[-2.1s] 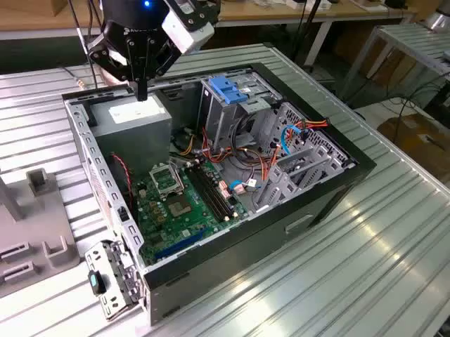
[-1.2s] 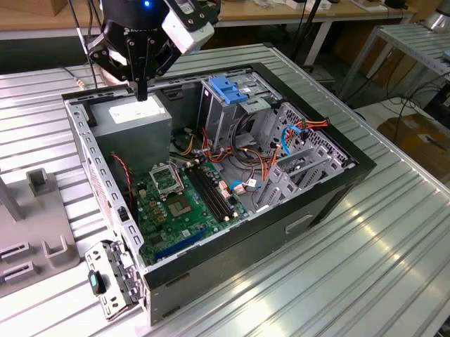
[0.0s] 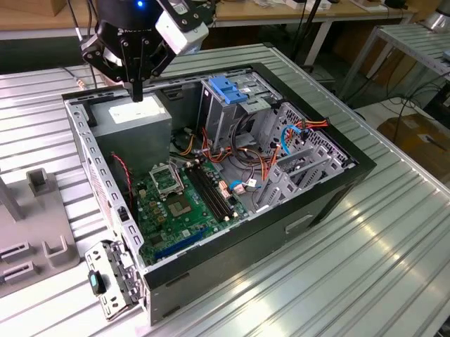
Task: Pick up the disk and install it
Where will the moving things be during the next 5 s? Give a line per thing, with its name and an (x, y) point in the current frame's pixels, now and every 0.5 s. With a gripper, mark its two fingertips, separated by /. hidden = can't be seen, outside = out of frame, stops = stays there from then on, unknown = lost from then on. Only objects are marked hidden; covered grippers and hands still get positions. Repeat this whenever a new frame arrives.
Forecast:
gripper: (139, 101)/(138, 102) (138, 101)/(138, 102) (137, 102)/(137, 102) (137, 102)/(136, 102) (137, 102)/(136, 102) (135, 102)/(135, 102) (129, 103)/(129, 104) (123, 105)/(123, 105) stops

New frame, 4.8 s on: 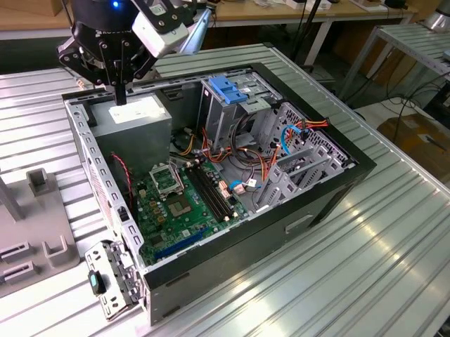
gripper: (122, 105)/(122, 105) (122, 105)/(122, 105) (120, 105)/(119, 106) (118, 106)/(118, 106) (117, 106)/(117, 106) (116, 106)/(116, 106) (116, 106)/(115, 106) (114, 107)/(114, 107) stops

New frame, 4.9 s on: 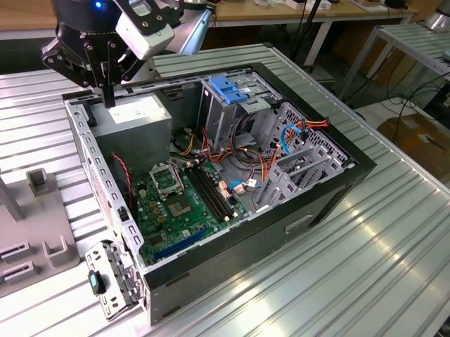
gripper: (111, 107)/(111, 107) (111, 107)/(110, 107) (109, 108)/(108, 108) (107, 108)/(107, 108) (106, 108)/(105, 109) (105, 109)/(104, 109) (104, 109)/(103, 109) (102, 109)/(101, 110) stops

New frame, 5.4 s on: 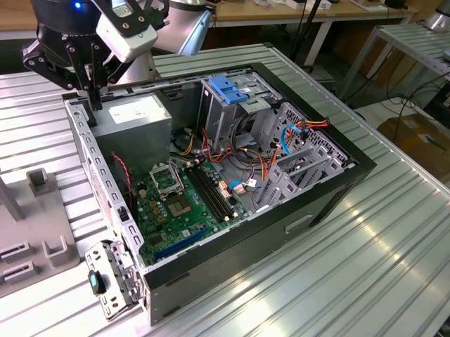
gripper: (98, 110)/(98, 110) (97, 110)/(96, 111) (95, 111)/(94, 111) (94, 111)/(94, 111) (94, 111)/(94, 111) (93, 111)/(93, 111) (90, 112)/(89, 112) (89, 112)/(89, 112) (89, 112)/(89, 112) (86, 113)/(85, 113) (84, 113)/(83, 113)

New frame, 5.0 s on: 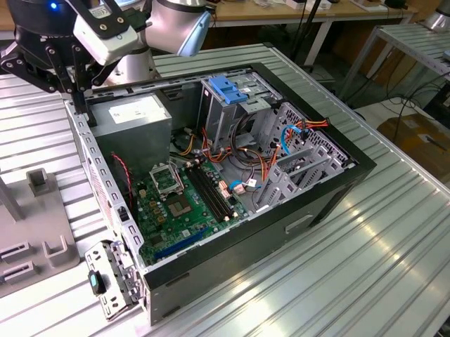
gripper: (84, 113)/(83, 113) (83, 113)/(82, 114) (82, 114)/(82, 114) (82, 114)/(81, 114) (82, 114)/(81, 114) (80, 114)/(80, 114) (79, 114)/(79, 114) (79, 114)/(78, 114) (79, 114)/(78, 114) (74, 116)/(74, 116) (67, 117)/(67, 118)

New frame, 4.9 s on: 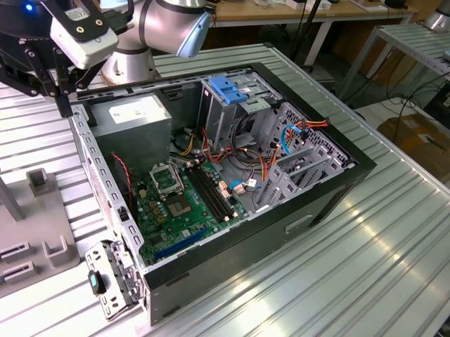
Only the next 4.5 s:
gripper: (69, 117)/(69, 117) (63, 119)/(62, 119) (58, 120)/(57, 120) (54, 122)/(53, 122) (48, 123)/(48, 123) (46, 124)/(45, 124) (45, 124)/(45, 124) (42, 125)/(41, 125) (39, 125)/(38, 126) (36, 126)/(36, 126)

